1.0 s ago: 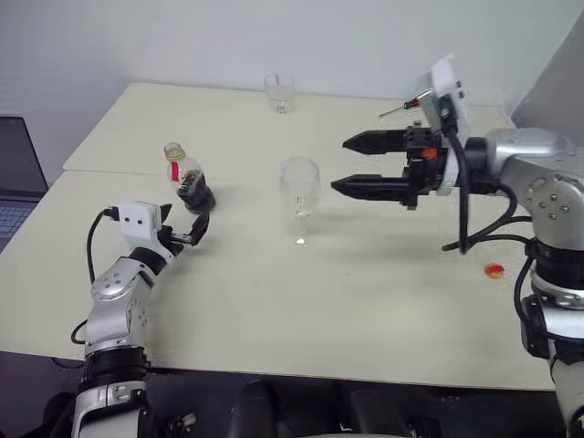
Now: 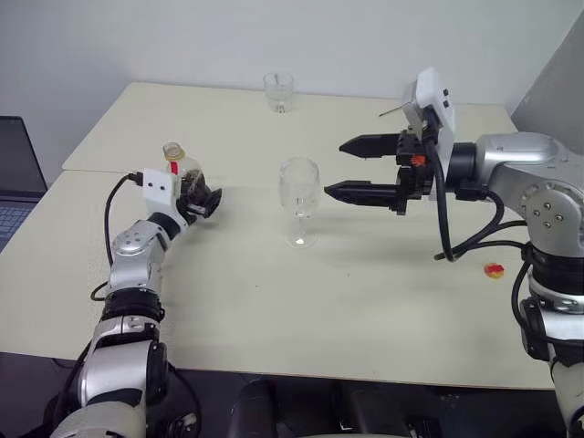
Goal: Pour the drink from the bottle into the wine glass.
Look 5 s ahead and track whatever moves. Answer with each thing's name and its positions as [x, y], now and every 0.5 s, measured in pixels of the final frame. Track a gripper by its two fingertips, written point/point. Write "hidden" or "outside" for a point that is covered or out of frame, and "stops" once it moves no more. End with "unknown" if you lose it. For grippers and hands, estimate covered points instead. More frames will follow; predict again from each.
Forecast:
plastic drink bottle with red label: [190, 181] [198, 179] [226, 141] [251, 124] [258, 126] [259, 127] [261, 123] [265, 123] [264, 124] [262, 123] [264, 118]
left gripper: [181, 183]/[221, 189] [186, 178]/[217, 183] [213, 133]/[236, 144] [240, 110]/[253, 132] [253, 109]/[255, 134] [257, 110]/[252, 135] [261, 108]/[254, 131] [266, 109]/[256, 131] [268, 110]/[256, 131] [268, 110]/[255, 130] [270, 105]/[256, 125]
right gripper: [324, 189]/[339, 148] [344, 203]/[361, 164] [359, 224]/[383, 189] [353, 240]/[382, 206] [348, 242]/[379, 209] [346, 245]/[377, 212] [344, 241]/[374, 208] stops

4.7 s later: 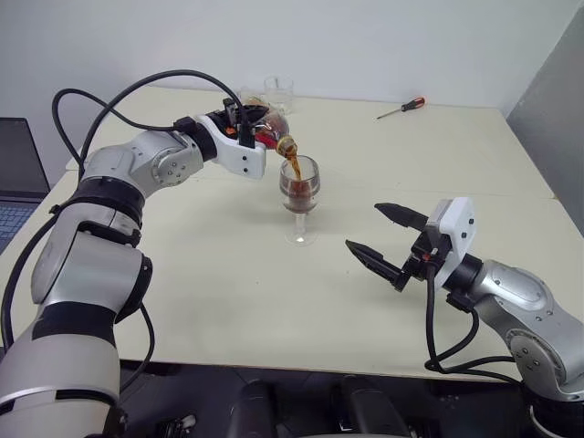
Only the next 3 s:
plastic drink bottle with red label: [263, 120] [265, 117] [266, 115] [249, 110] [200, 153] [206, 181] [206, 181]
left gripper: [269, 108]/[255, 128] [271, 103]/[257, 124] [271, 101]/[257, 122] [244, 102]/[252, 122] [185, 154]/[215, 158] [193, 183]/[227, 190] [189, 184]/[229, 189]
right gripper: [346, 240]/[374, 205] [346, 238]/[374, 203] [346, 236]/[374, 201] [340, 227]/[370, 190] [321, 167]/[355, 128] [309, 183]/[337, 139] [308, 198]/[330, 151]

